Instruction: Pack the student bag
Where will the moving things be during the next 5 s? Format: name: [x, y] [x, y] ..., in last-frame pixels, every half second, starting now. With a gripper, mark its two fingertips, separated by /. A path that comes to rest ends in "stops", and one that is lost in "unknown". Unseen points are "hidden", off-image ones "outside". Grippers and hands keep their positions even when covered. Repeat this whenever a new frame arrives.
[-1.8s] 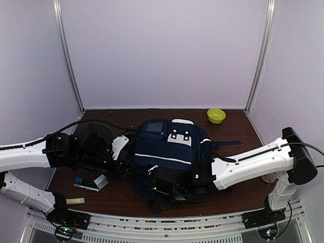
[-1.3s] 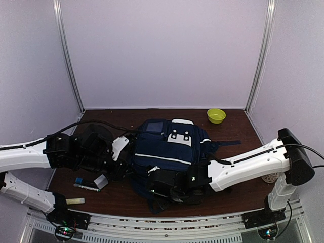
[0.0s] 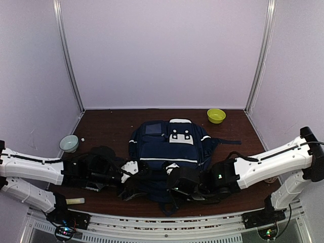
left gripper: [144, 194]/[147, 192] [148, 196]/[151, 193] [152, 196]/[154, 193] [151, 195]/[153, 192] [142, 194]/[144, 191] [141, 191]/[144, 188] [148, 190]/[151, 188] [146, 190]/[148, 188] [139, 190]/[142, 188] [137, 190]/[139, 188] [151, 189]/[154, 186]
right gripper: [171, 200]/[175, 204] [171, 200]/[175, 204] [171, 200]/[175, 203] [174, 199]/[177, 202] [180, 198]/[183, 199] [183, 197]/[186, 199] [186, 196]/[189, 197] [188, 193]/[191, 195] [191, 191]/[194, 192] [194, 190]/[197, 191] [195, 190]/[198, 191]

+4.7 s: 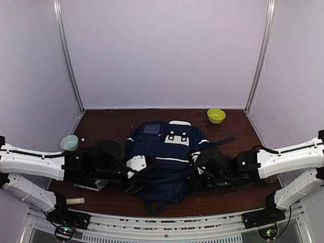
navy blue backpack: [166, 160] [166, 160] [166, 160] [163, 160] [161, 160] [162, 160] [171, 164] [174, 165] stops
left gripper: [137, 189]/[139, 187] [164, 188]/[166, 186] [164, 187]/[167, 185] [147, 185]/[150, 183] [140, 183]/[142, 181] [145, 184]/[147, 182] [158, 189]/[162, 187] [161, 190]/[170, 186] [159, 183]/[171, 177] [158, 183]/[169, 178] [156, 186]/[169, 181]
right gripper: [195, 189]/[198, 190] [195, 190]/[198, 191] [195, 190]/[198, 191] [198, 185]/[201, 186] [198, 175]/[201, 176] [203, 170]/[206, 171] [212, 174]/[215, 176] [215, 167]/[219, 171] [220, 155]/[224, 162] [218, 152]/[220, 159] [218, 155]/[220, 162]

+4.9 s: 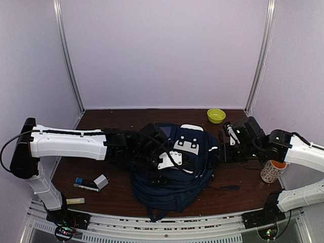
navy blue backpack: [174, 166] [174, 166] [174, 166] [173, 166] [168, 165] stops
left gripper: [156, 186]/[169, 181] [155, 185]/[168, 181] [156, 186]/[165, 182] [153, 181]/[158, 178] [142, 175]/[145, 174] [141, 173]/[144, 172] [141, 173]/[144, 171] [141, 173]/[144, 171] [141, 173]/[144, 171] [142, 173]/[145, 171] [144, 172]/[147, 170]
right gripper: [218, 154]/[220, 162] [217, 155]/[219, 162] [210, 157]/[212, 165] [211, 159]/[214, 165] [204, 163]/[213, 172] [198, 164]/[213, 175] [193, 167]/[206, 176] [192, 167]/[201, 175] [193, 168]/[199, 173] [193, 167]/[196, 170] [194, 166]/[196, 168]

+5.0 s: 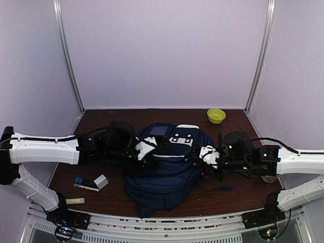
left gripper: [144, 172]/[147, 170] [152, 169]/[155, 167] [155, 168]/[158, 166] [158, 167]/[161, 165] [160, 167]/[162, 165] [160, 167]/[163, 165] [160, 167]/[163, 165] [160, 167]/[163, 165] [159, 167]/[162, 165] [158, 166]/[160, 164] [156, 166]/[158, 164]
right gripper: [194, 166]/[196, 168] [190, 172]/[192, 174] [186, 175]/[188, 177] [181, 178]/[183, 181] [174, 180]/[176, 183] [167, 179]/[169, 182] [162, 179]/[164, 181] [161, 178]/[164, 181] [159, 179]/[160, 182] [168, 165]/[166, 178] [187, 151]/[181, 169]

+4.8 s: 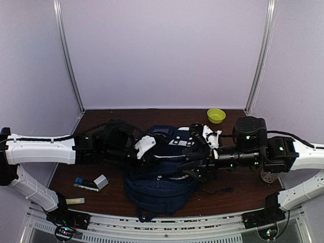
navy blue backpack: [167, 168] [166, 169] [165, 170] [165, 170] [166, 171] [171, 171] [173, 169] [175, 167] stops
left gripper: [157, 166]/[159, 164] [154, 166]/[156, 164] [153, 166]/[156, 164] [153, 167]/[155, 165] [153, 169]/[156, 167] [160, 167]/[163, 164] [144, 169]/[155, 159] [134, 182]/[145, 171] [138, 180]/[146, 172] [144, 174]/[149, 169] [145, 170]/[147, 168]
right gripper: [182, 152]/[177, 170] [193, 149]/[189, 168] [179, 152]/[177, 167] [173, 161]/[172, 169] [172, 164]/[172, 168] [179, 167]/[179, 170] [174, 161]/[175, 164] [171, 157]/[172, 160] stops

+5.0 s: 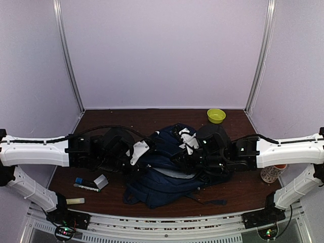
navy blue backpack: [175, 167] [177, 167] [179, 169] [178, 170] [178, 171] [178, 172] [179, 176] [180, 179] [180, 180] [180, 179] [180, 177]
left gripper: [145, 170]/[147, 168] [144, 169]/[146, 167] [142, 167]/[144, 165] [138, 166]/[140, 163] [134, 165]/[136, 162] [131, 165]/[133, 162] [129, 166]/[132, 163] [132, 168]/[135, 165] [128, 172]/[135, 164] [110, 178]/[120, 174] [98, 182]/[110, 182]
right gripper: [170, 158]/[171, 161] [175, 160]/[176, 163] [181, 160]/[182, 164] [182, 161]/[183, 164] [183, 162]/[184, 165] [182, 164]/[183, 167] [186, 163]/[187, 166] [185, 167]/[186, 170] [185, 166]/[186, 169] [182, 159]/[183, 162] [181, 153]/[182, 156]

